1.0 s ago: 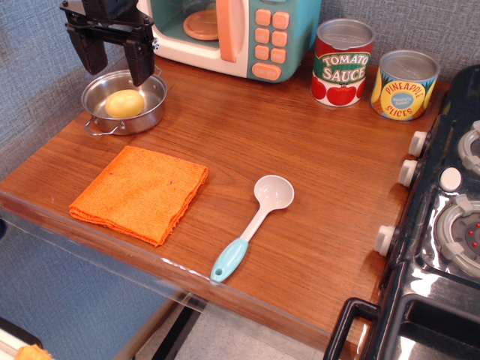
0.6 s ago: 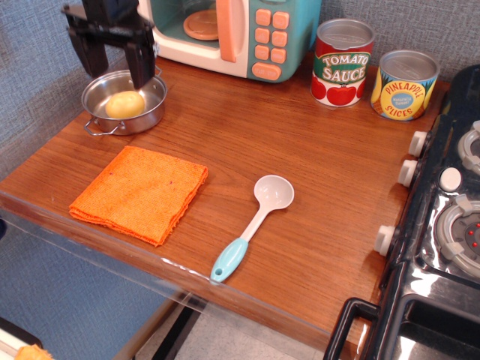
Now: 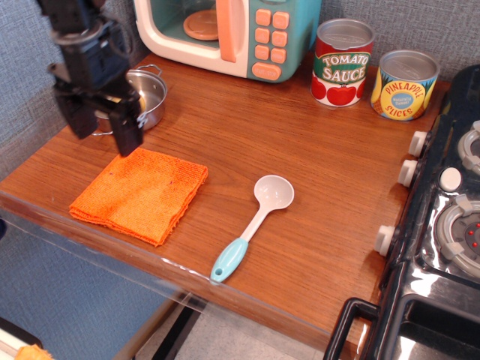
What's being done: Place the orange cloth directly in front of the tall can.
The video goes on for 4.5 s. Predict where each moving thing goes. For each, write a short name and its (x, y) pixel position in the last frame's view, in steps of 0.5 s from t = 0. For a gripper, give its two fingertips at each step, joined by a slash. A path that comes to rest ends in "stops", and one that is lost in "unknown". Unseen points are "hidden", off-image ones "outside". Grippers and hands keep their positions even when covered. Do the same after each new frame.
orange cloth: (140, 193) (142, 192) (152, 186) (162, 181) (201, 161) (253, 134) (280, 123) (297, 124) stops
black robot gripper: (85, 136)/(129, 153) (87, 174)/(133, 192) (105, 172)/(150, 190) (123, 171)/(167, 188) (167, 156)/(210, 171) (220, 130)/(262, 144) (251, 92)/(295, 104) (277, 22)/(329, 33) (182, 22)/(238, 34) (136, 68)/(187, 81)

